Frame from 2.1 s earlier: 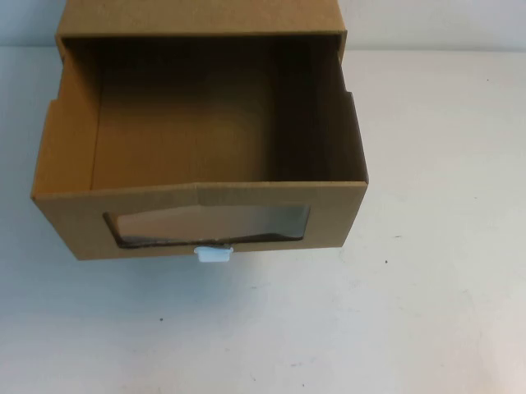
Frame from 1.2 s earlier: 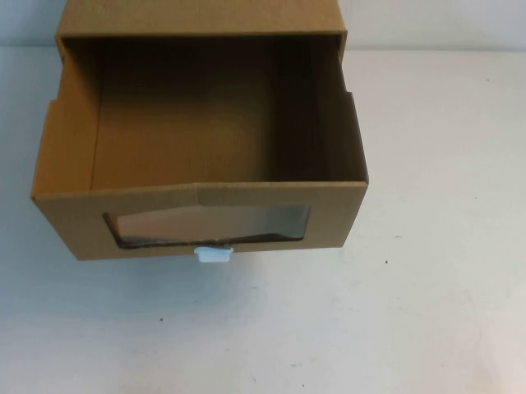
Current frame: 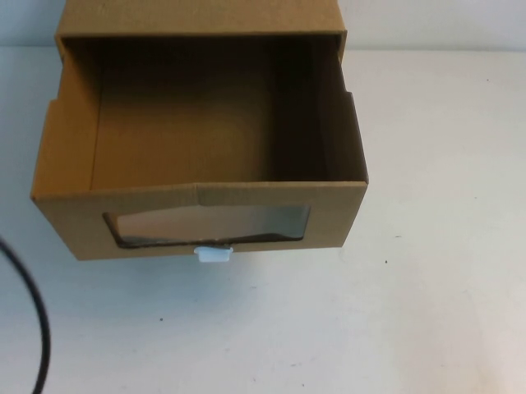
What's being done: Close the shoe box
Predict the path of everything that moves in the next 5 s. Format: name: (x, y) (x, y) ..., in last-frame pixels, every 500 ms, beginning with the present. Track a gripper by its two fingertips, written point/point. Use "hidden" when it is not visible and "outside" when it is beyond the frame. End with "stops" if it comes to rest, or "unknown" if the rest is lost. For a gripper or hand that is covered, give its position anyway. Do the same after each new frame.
brown cardboard shoe box drawer: (201, 144) (202, 145) (203, 145) (203, 145) (203, 145) (203, 145) (202, 145) (201, 145) (201, 143) (201, 137) (201, 107)
right gripper: outside outside outside outside outside outside (275, 232)/(284, 255) (176, 226)/(190, 249) (165, 204)/(179, 227) (168, 200)/(180, 222) (188, 117)/(196, 138)

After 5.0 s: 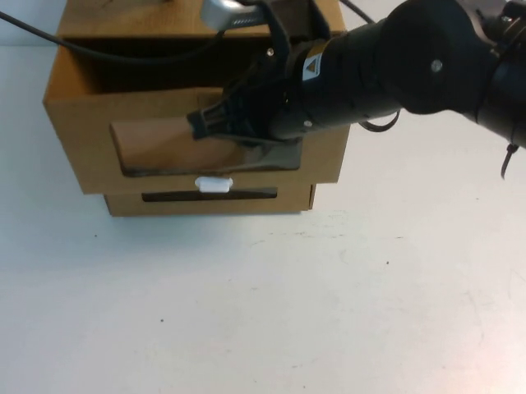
brown cardboard shoe box drawer: (201, 107) (201, 87) (204, 74) (209, 68) stops
stack of brown cardboard shoe boxes: (203, 101) (203, 103) (206, 97) (211, 93) stops
right gripper: (188, 117)/(196, 138) (195, 57)/(198, 77) (196, 34)/(200, 56) (222, 25)/(226, 48) (283, 31)/(293, 57) outside outside outside outside outside outside

